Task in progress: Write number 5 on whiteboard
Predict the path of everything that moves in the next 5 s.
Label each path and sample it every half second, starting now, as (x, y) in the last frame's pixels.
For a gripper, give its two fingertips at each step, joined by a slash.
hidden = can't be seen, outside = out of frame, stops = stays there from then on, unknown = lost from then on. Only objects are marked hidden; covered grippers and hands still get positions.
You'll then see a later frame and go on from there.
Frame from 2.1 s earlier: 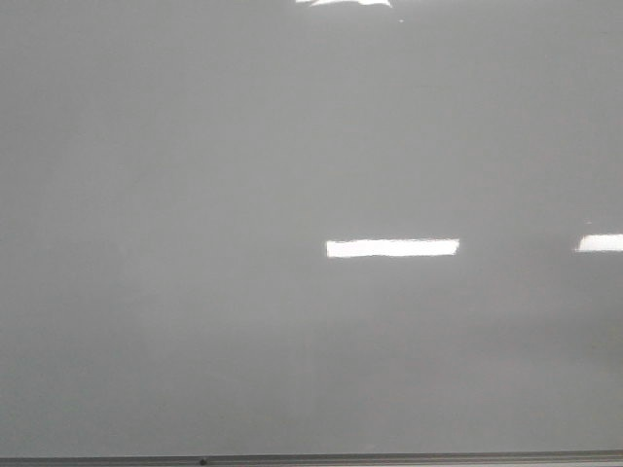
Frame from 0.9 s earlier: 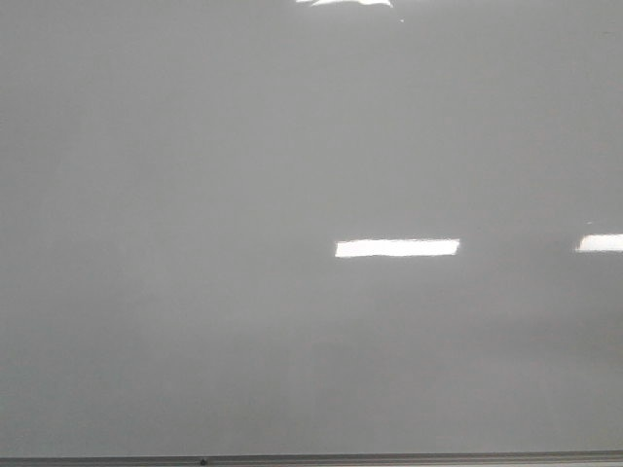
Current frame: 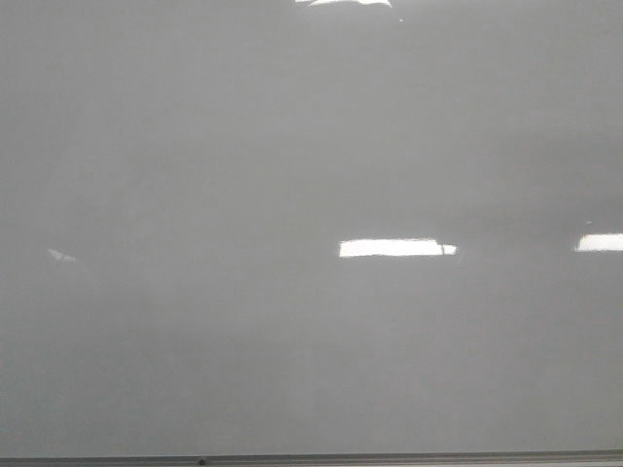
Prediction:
black whiteboard marker with taped magnet: hidden hidden hidden hidden hidden hidden hidden (39, 178) (155, 236) (169, 240) (172, 240)
left gripper: outside outside outside outside outside outside outside (27, 212)/(21, 186) (133, 272)/(131, 240) (145, 278)/(144, 244) (149, 278)/(147, 244)
right gripper: outside outside outside outside outside outside outside outside outside (349, 211)/(321, 190) (325, 222)/(299, 198)

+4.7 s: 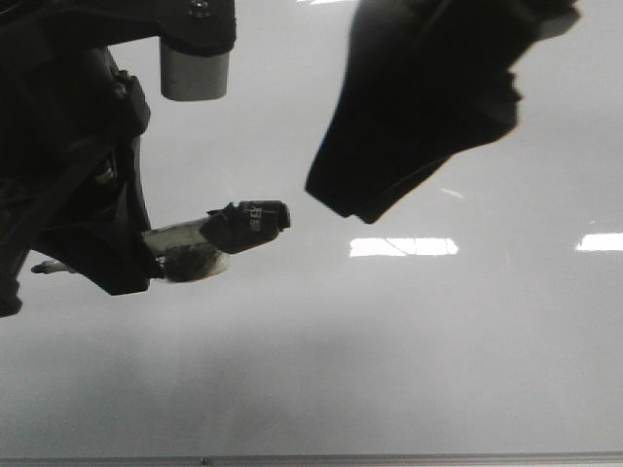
black whiteboard marker with taped magnet: (168, 240) (176, 240) (183, 240) (186, 240) (237, 209) (379, 137) (436, 75) hidden (423, 18) (419, 68) (485, 82)
left gripper: (145, 278)/(143, 244) (153, 279)/(150, 244) (161, 279)/(157, 243) (160, 298)/(159, 237) (161, 318)/(161, 223) (165, 305)/(163, 229) (168, 273)/(162, 248) (168, 268)/(163, 249) stops
right gripper: (349, 211)/(321, 190) (306, 231)/(281, 204) (263, 251)/(241, 219) (261, 255)/(236, 223) (313, 223)/(287, 193) (450, 153)/(426, 124) (500, 95)/(481, 66) outside (464, 40)/(454, 17) (461, 100)/(449, 76) (528, 122)/(516, 97)

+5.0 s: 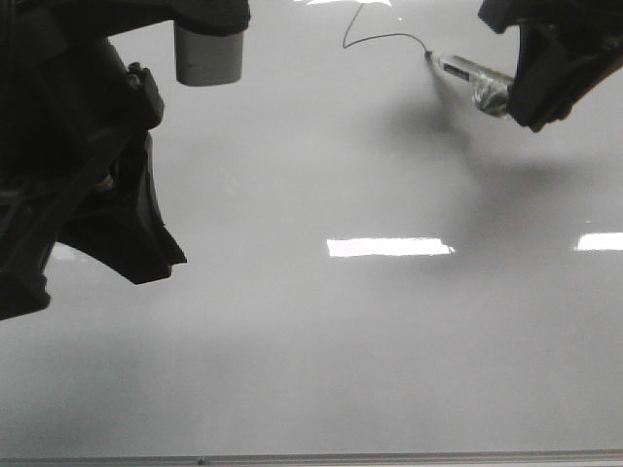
black whiteboard marker with taped magnet: (486, 82) (454, 55) (423, 28) (410, 25) (503, 3) (493, 124) (410, 169) (351, 167) (343, 169) (336, 174) (289, 161)
left gripper: (168, 268)/(163, 249) (170, 269)/(164, 250) (172, 270)/(165, 251) (172, 270)/(165, 251) (173, 269)/(166, 248) (188, 213)/(175, 136) (261, 162)/(252, 65) (317, 164)/(314, 79) (318, 177)/(318, 119) (307, 178)/(311, 143) (255, 167)/(261, 136)
right gripper: (529, 122)/(516, 97) (494, 96)/(483, 73) (459, 71)/(449, 49) (441, 73)/(432, 52) (538, 30)/(524, 13) (564, 180)/(544, 143) (483, 238)/(464, 189) (412, 236)/(395, 184) (406, 240)/(387, 186) (410, 247)/(387, 191) (450, 216)/(445, 136)

